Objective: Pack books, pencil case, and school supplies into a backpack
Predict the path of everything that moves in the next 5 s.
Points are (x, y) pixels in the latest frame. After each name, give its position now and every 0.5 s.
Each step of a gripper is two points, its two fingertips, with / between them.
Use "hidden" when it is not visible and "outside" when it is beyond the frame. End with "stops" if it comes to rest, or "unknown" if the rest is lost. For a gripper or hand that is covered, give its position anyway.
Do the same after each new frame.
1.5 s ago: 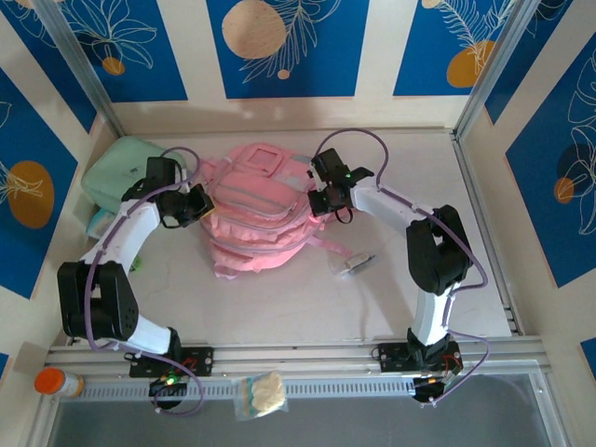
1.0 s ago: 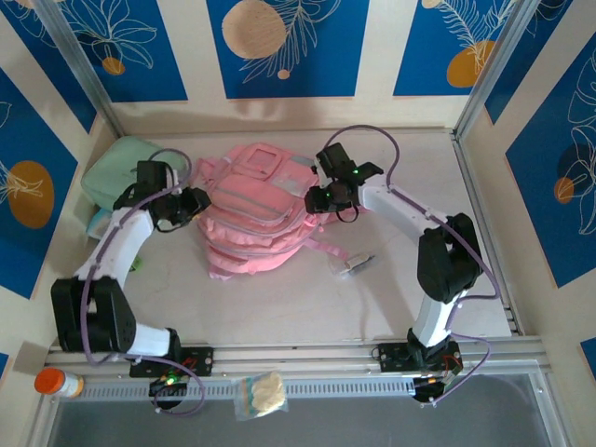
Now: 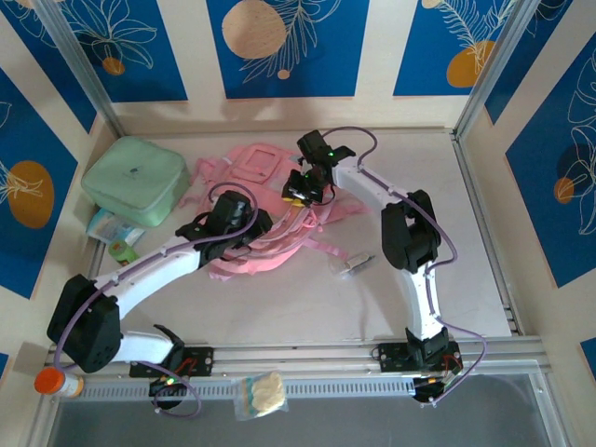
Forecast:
pink backpack: (261, 207) (264, 204) (267, 200) (268, 198) (268, 198) (267, 199) (264, 199) (264, 199) (264, 199) (266, 199) (277, 206)
left gripper: (261, 229)/(262, 234) (259, 228)/(260, 232) (257, 226)/(259, 231) (271, 233)/(273, 237) (282, 223)/(283, 228) (283, 222)/(283, 227) (273, 226)/(274, 232) (272, 226)/(271, 233) (271, 226)/(271, 232) (256, 229)/(256, 234) (273, 237)/(273, 241)
right gripper: (284, 199)/(299, 206) (284, 200)/(295, 206) (283, 200)/(292, 207) (283, 200)/(290, 207) (285, 201)/(291, 207) (283, 201)/(289, 207) (278, 202)/(284, 209) (278, 202)/(284, 209) (278, 202)/(284, 209) (286, 198)/(293, 206) (292, 193)/(306, 207)

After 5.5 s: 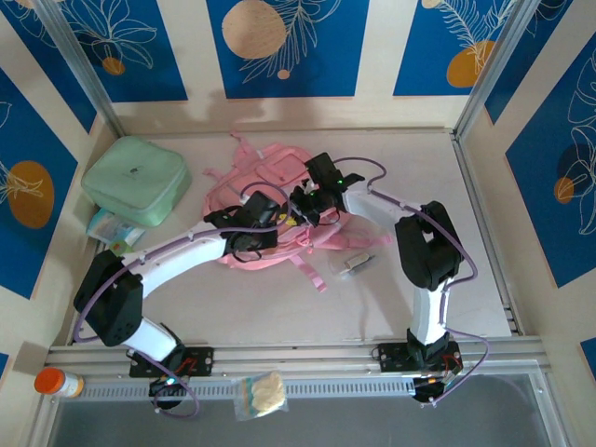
pink backpack: (274, 206) (259, 220) (277, 210) (277, 210) (277, 210) (274, 213) (277, 210) stops
left gripper: (273, 237)/(273, 241) (290, 246)/(290, 250) (265, 240)/(265, 245) (265, 241)/(265, 246) (265, 242)/(265, 247) (270, 244)/(270, 249) (244, 243)/(244, 248) (241, 241)/(240, 247) (256, 255)/(256, 261) (273, 265)/(272, 270) (277, 263)/(276, 269)
right gripper: (281, 217)/(288, 223) (293, 208)/(299, 212) (306, 196)/(313, 201) (300, 202)/(307, 208) (294, 209)/(301, 215) (295, 207)/(303, 211) (311, 198)/(318, 205) (311, 197)/(325, 207) (334, 235)/(367, 248) (336, 264)/(377, 284) (336, 264)/(371, 284)

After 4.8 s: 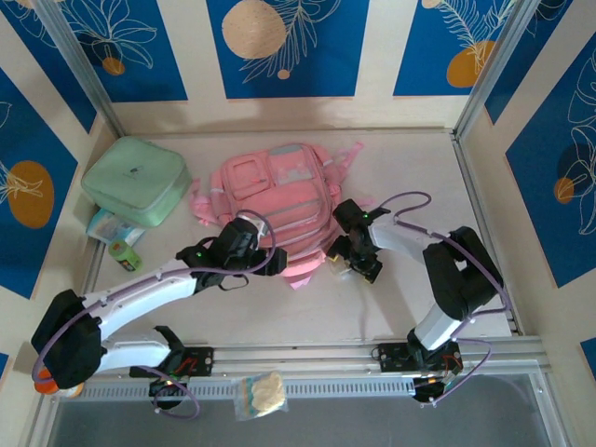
small clear plastic packet: (354, 264) (361, 270) (369, 275) (369, 276) (366, 269) (365, 253) (351, 244) (337, 234) (324, 219) stops
left gripper: (277, 264)/(276, 269) (279, 262)/(278, 268) (280, 261)/(280, 267) (285, 250)/(280, 256) (289, 238)/(280, 245) (292, 234)/(280, 243) (289, 227)/(281, 234) (285, 221)/(282, 224) (300, 215)/(298, 220) stops
right gripper: (332, 260)/(369, 282) (342, 269)/(374, 286) (352, 278)/(379, 289) (355, 278)/(377, 285) (355, 268)/(372, 274) (355, 252)/(371, 259) (341, 243)/(357, 249) (327, 234)/(344, 239) (312, 215)/(331, 224) stops

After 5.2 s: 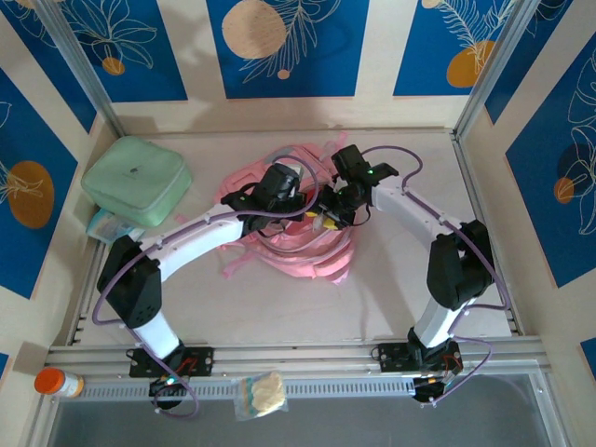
left gripper: (300, 212)/(298, 217) (300, 213)/(298, 218) (300, 213)/(298, 218) (299, 213)/(298, 218) (299, 213)/(297, 218) (292, 216)/(289, 222) (272, 224)/(268, 231) (257, 230)/(254, 236) (254, 232)/(251, 237) stops
right gripper: (308, 214)/(328, 227) (312, 207)/(322, 220) (312, 208)/(319, 215) (309, 212)/(315, 219) (306, 216)/(311, 222) (307, 229)/(314, 235) (308, 246)/(316, 251) (285, 255)/(293, 258) (266, 251)/(278, 257) (264, 251)/(273, 256) (277, 255)/(283, 258)

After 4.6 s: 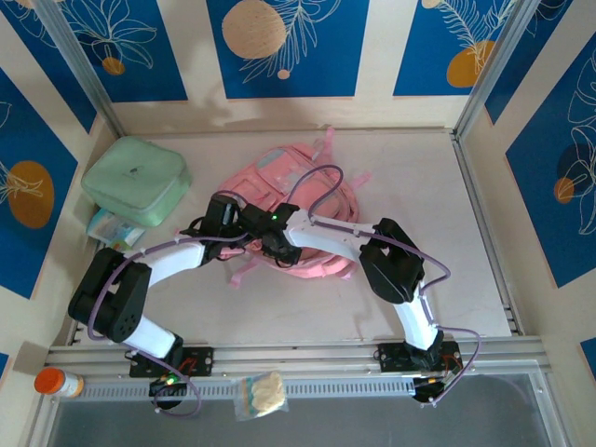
pink backpack: (288, 210) (288, 210) (288, 210) (288, 210) (288, 210) (286, 213) (281, 218) (278, 216) stops
left gripper: (250, 236)/(248, 240) (255, 234)/(253, 238) (258, 232)/(255, 237) (269, 238)/(264, 248) (283, 249)/(278, 260) (275, 248)/(271, 254) (255, 242)/(251, 247) (247, 230)/(245, 236) (239, 219)/(238, 224) (237, 215)/(234, 224) (253, 221)/(243, 232)
right gripper: (264, 251)/(272, 256) (281, 256)/(288, 259) (293, 258)/(298, 260) (296, 258)/(301, 260) (296, 258)/(302, 260) (311, 248)/(315, 251) (324, 241)/(327, 244) (324, 232)/(326, 236) (323, 223)/(326, 227) (317, 227)/(321, 232) (309, 235)/(315, 241)

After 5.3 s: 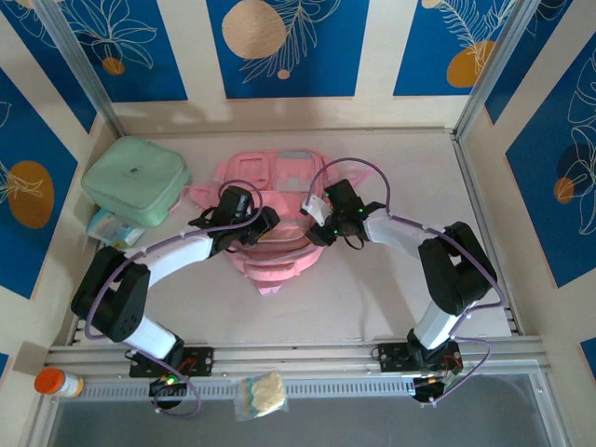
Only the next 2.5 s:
left gripper: (272, 229)/(259, 239) (270, 231)/(259, 240) (239, 226)/(234, 235) (197, 242)/(197, 250) (218, 232)/(217, 241) (217, 223)/(216, 232)
right gripper: (309, 237)/(315, 243) (315, 230)/(321, 236) (344, 219)/(348, 225) (382, 226)/(385, 233) (368, 220)/(369, 227) (369, 214)/(370, 223)

